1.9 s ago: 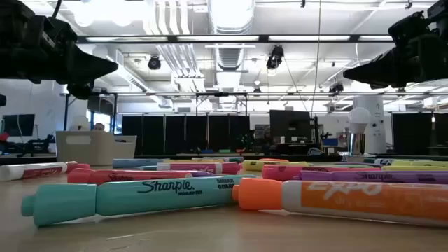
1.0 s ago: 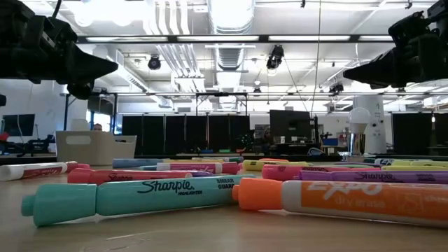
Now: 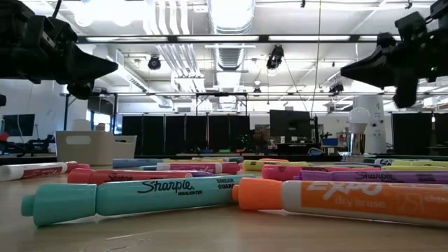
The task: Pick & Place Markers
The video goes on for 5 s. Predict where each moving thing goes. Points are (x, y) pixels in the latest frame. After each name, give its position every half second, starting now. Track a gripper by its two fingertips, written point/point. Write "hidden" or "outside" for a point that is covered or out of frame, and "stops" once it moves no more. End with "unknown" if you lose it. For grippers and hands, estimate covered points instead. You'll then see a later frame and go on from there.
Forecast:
yellow highlighter: (277, 166) (277, 166) (277, 166) (277, 166) (277, 166) (276, 166) (268, 160) (246, 125) (219, 93) (193, 76) (177, 61)
robot's left gripper: (116, 74)/(116, 74) (116, 74)/(116, 74) (116, 74)/(116, 74) (116, 74)/(116, 74) (116, 74)/(116, 74) (116, 74)/(116, 74) (116, 74)/(116, 74) (117, 70)/(117, 70) (114, 30)/(114, 30) (135, 58)/(134, 54) (160, 46)/(158, 35)
robot's right gripper: (340, 73)/(340, 72) (351, 16)/(350, 18) (318, 52)/(318, 52) (288, 107)/(288, 107) (284, 141)/(287, 143) (284, 166)/(290, 167) (283, 166)/(284, 166) (250, 127)/(250, 129) (223, 108)/(223, 110) (193, 87)/(193, 90) (177, 71)/(177, 74)

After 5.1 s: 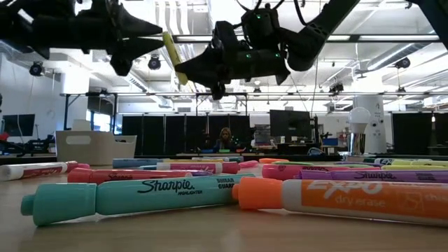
yellow highlighter: (175, 58) (173, 59) (148, 159) (157, 169) (159, 169) (161, 170) (162, 170) (162, 170) (161, 169) (151, 168) (139, 167)
pink Expo marker: (199, 168) (199, 168) (201, 168) (222, 170) stops
coral red Sharpie highlighter: (131, 177) (131, 177) (131, 177) (129, 177) (130, 177) (116, 179) (101, 182) (104, 182) (116, 178) (119, 178) (120, 178)
robot's left gripper: (163, 44)/(162, 32) (179, 33)/(177, 24) (178, 26)/(178, 26) (167, 91)/(167, 87) (162, 124)/(163, 116) (148, 164)/(153, 164) (155, 150)/(163, 145) (177, 152)/(190, 145) (175, 160)/(189, 154) (175, 165)/(189, 160) (165, 157)/(179, 154)
robot's right gripper: (175, 67)/(176, 71) (173, 62)/(173, 66) (183, 55)/(183, 65) (219, 99)/(219, 105) (255, 117)/(255, 120) (281, 107)/(281, 110) (285, 102)/(285, 105) stops

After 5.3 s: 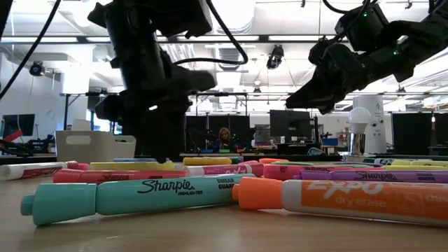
yellow highlighter: (132, 167) (130, 166) (129, 166) (128, 166) (128, 166) (125, 162) hidden hidden hidden hidden hidden
robot's left gripper: (160, 159)/(172, 158) (141, 139)/(148, 141) (143, 150)/(149, 150) (134, 157)/(139, 159) (126, 171)/(131, 173) (129, 162)/(132, 162) (17, 81)/(21, 78) outside outside outside (147, 38)/(147, 38)
robot's right gripper: (286, 103)/(285, 106) (286, 102)/(285, 105) (286, 102)/(286, 105) (286, 102)/(286, 105) (286, 102)/(286, 105) (286, 102)/(286, 105) (291, 109)/(290, 111) (291, 109)/(290, 111) (290, 108)/(289, 110) (292, 110)/(291, 112) (289, 105)/(288, 107)

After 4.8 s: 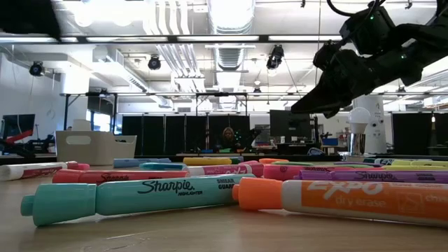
pink Expo marker: (225, 170) (225, 170) (225, 170) (225, 170) (225, 170) (225, 170) (223, 167) (267, 107) hidden hidden hidden
robot's left gripper: (69, 41)/(69, 35) (190, 58)/(190, 58) (190, 79)/(190, 79) (184, 90)/(184, 90) (176, 104)/(176, 104) (174, 107)/(174, 107) (173, 110)/(173, 110) (166, 122)/(166, 122) stops
robot's right gripper: (291, 109)/(290, 111) (289, 105)/(288, 108) (279, 77)/(278, 81) (273, 45)/(268, 53) (257, 115)/(248, 120) (236, 156)/(227, 155) (235, 180)/(231, 179) (257, 105)/(258, 107) (436, 42)/(439, 47) outside outside

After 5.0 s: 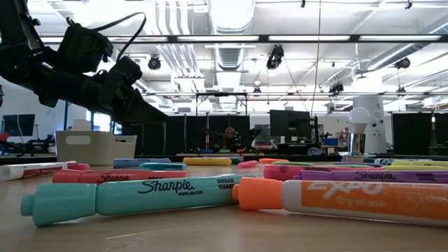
thin green highlighter: (348, 166) (348, 166) (348, 166) (348, 166) (348, 166) (347, 166) (344, 166) (332, 152) (287, 87) (259, 48) (224, 46)
robot's left gripper: (167, 119)/(167, 119) (167, 119)/(167, 119) (167, 120)/(167, 120) (163, 129)/(163, 129) (162, 131)/(162, 128) (164, 124)/(162, 121) (164, 124)/(163, 120) (167, 117)/(167, 111) (172, 93)/(172, 86) (182, 53)/(179, 41) (199, 38)/(197, 26)
robot's right gripper: outside outside outside (318, 101)/(318, 101) (353, 156)/(352, 154) (359, 169)/(357, 167) (358, 176)/(357, 175) (348, 164)/(347, 164) (289, 89)/(289, 91) (261, 58)/(261, 60) (221, 58)/(222, 61)

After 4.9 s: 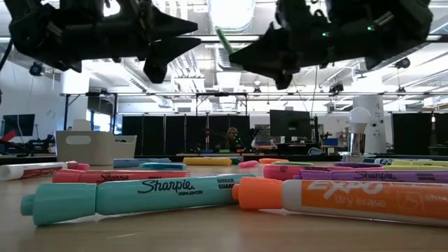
thin green highlighter: (227, 47) (214, 45) (214, 45) (214, 40) (195, 49) (149, 86) (122, 110) hidden hidden hidden hidden
robot's left gripper: (197, 41)/(196, 28) (200, 34)/(198, 21) (213, 30)/(212, 17) (214, 19)/(214, 17) (205, 20)/(206, 18) (149, 73)/(150, 73) (120, 116)/(121, 116) (117, 135)/(119, 136) (111, 135)/(115, 137) (115, 109)/(117, 110) (147, 91)/(147, 91)
robot's right gripper: (228, 60)/(228, 63) (213, 56)/(215, 59) (213, 55)/(214, 58) (213, 52)/(214, 55) (213, 60)/(218, 68) (214, 65)/(218, 72) (215, 66)/(218, 71) (215, 67)/(218, 70) (215, 67)/(217, 70) (213, 62)/(214, 65) (208, 52)/(210, 55)

